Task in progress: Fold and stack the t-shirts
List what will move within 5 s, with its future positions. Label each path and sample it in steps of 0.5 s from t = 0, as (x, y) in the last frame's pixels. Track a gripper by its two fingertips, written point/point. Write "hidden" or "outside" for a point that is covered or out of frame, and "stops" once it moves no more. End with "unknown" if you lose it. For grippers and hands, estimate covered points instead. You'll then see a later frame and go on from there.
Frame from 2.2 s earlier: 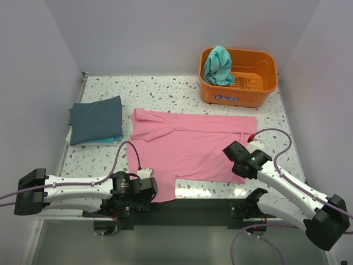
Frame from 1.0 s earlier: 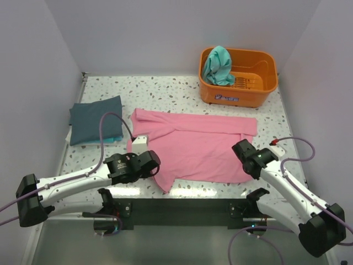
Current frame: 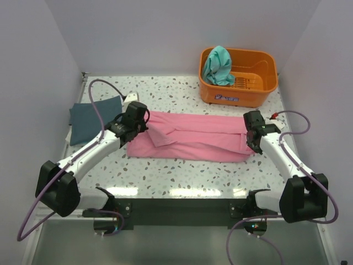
robot's left gripper: (141, 124)/(141, 124) (139, 112)/(149, 110) (136, 119)/(154, 115) (136, 143)/(153, 139) (137, 141)/(153, 136) (134, 137)/(151, 132) (133, 135)/(149, 130) (132, 132)/(149, 127) stops
robot's right gripper: (258, 149)/(258, 149) (255, 139)/(258, 141) (247, 133)/(264, 144) (251, 157)/(256, 160) (246, 157)/(249, 159) (253, 157)/(253, 157) (246, 157)/(249, 159) (240, 155)/(244, 157) (239, 155)/(243, 157) (236, 155)/(240, 157) (237, 154)/(238, 155)

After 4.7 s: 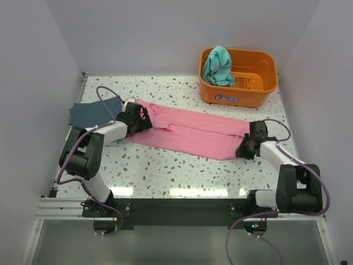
pink t-shirt: (189, 131) (189, 132) (191, 135) (191, 138) (190, 139) (190, 139) (190, 139) (190, 139) (190, 139) (190, 139) (199, 139)
robot's left gripper: (133, 131)/(149, 125) (133, 130)/(149, 125) (132, 129)/(149, 123) (133, 128)/(149, 123) (145, 129)/(161, 125) (151, 130)/(166, 127) (156, 127)/(170, 125) (169, 122)/(171, 122) (174, 117)/(189, 117) (160, 110)/(177, 110) (156, 122)/(172, 119)
robot's right gripper: (236, 154)/(239, 156) (239, 155)/(239, 155) (258, 164)/(258, 164) (253, 158)/(272, 168) (229, 144)/(247, 151) (232, 154)/(250, 162) (232, 154)/(250, 161) (232, 154)/(250, 161) (232, 154)/(250, 161) (230, 130)/(248, 137) (215, 143)/(233, 147)

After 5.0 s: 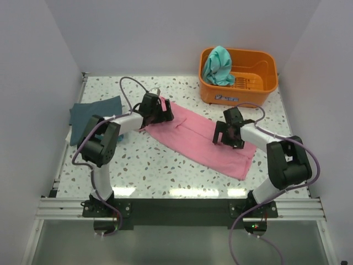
pink t-shirt: (200, 139) (191, 133) (186, 130) (186, 129) (186, 129) (186, 129) (185, 133) (184, 138) (181, 127) (179, 121) (178, 120)
robot's left gripper: (157, 120)/(173, 117) (170, 94)/(184, 93) (166, 94)/(180, 93) (171, 140)/(188, 147) (166, 183)/(182, 193) (175, 179)/(185, 186) (181, 182)/(181, 182) (181, 193)/(182, 194) (174, 162)/(174, 162) (162, 135)/(162, 135) (161, 128)/(161, 128)
robot's right gripper: (215, 143)/(232, 147) (188, 165)/(205, 166) (184, 160)/(202, 161) (210, 158)/(229, 163) (214, 166)/(233, 171) (215, 169)/(229, 174) (220, 171)/(220, 171) (221, 179)/(221, 179) (207, 143)/(207, 143) (197, 119)/(197, 119) (196, 114)/(197, 114)

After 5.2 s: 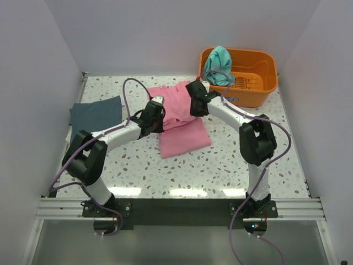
pink t-shirt: (178, 120) (178, 120) (178, 120) (178, 119) (177, 118) (177, 119) (179, 124) (189, 143) (189, 138) (185, 133) (183, 129)
robot's left gripper: (158, 127)/(162, 127) (149, 126)/(167, 127) (139, 145)/(157, 144) (139, 148)/(156, 147) (156, 156)/(170, 157) (164, 154)/(166, 154) (169, 159)/(169, 159) (180, 182)/(180, 182) (169, 150)/(169, 150) (158, 130)/(158, 130) (155, 124)/(155, 124)
robot's right gripper: (196, 114)/(197, 114) (194, 122)/(212, 124) (167, 132)/(183, 133) (161, 107)/(177, 107) (204, 135)/(220, 140) (204, 143)/(213, 147) (209, 148)/(209, 148) (226, 159)/(226, 159) (218, 128)/(218, 128) (204, 108)/(204, 108) (196, 103)/(196, 103)

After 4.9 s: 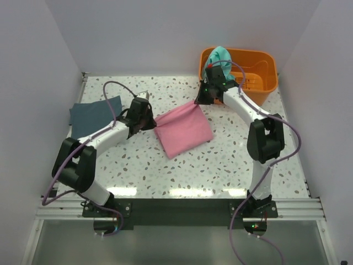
pink t-shirt: (183, 129) (183, 131) (184, 130) (185, 130) (178, 128) (149, 122) (129, 114) (112, 105) (100, 106) (99, 114) (97, 116)
robot's left gripper: (155, 124)/(155, 124) (144, 126)/(161, 122) (152, 140)/(168, 136) (163, 138)/(167, 136) (160, 129)/(161, 129) (134, 116)/(135, 116) (117, 92)/(117, 92) (97, 87)/(97, 87) (77, 97)/(80, 98) (61, 90)/(82, 87) (123, 119)/(143, 117)
robot's right gripper: (197, 102)/(197, 102) (186, 103)/(201, 107) (207, 131)/(223, 134) (218, 142)/(235, 146) (221, 146)/(238, 150) (224, 148)/(243, 152) (225, 149)/(244, 153) (226, 149)/(245, 154) (226, 150)/(244, 155) (227, 150)/(246, 155) (229, 146)/(248, 152)

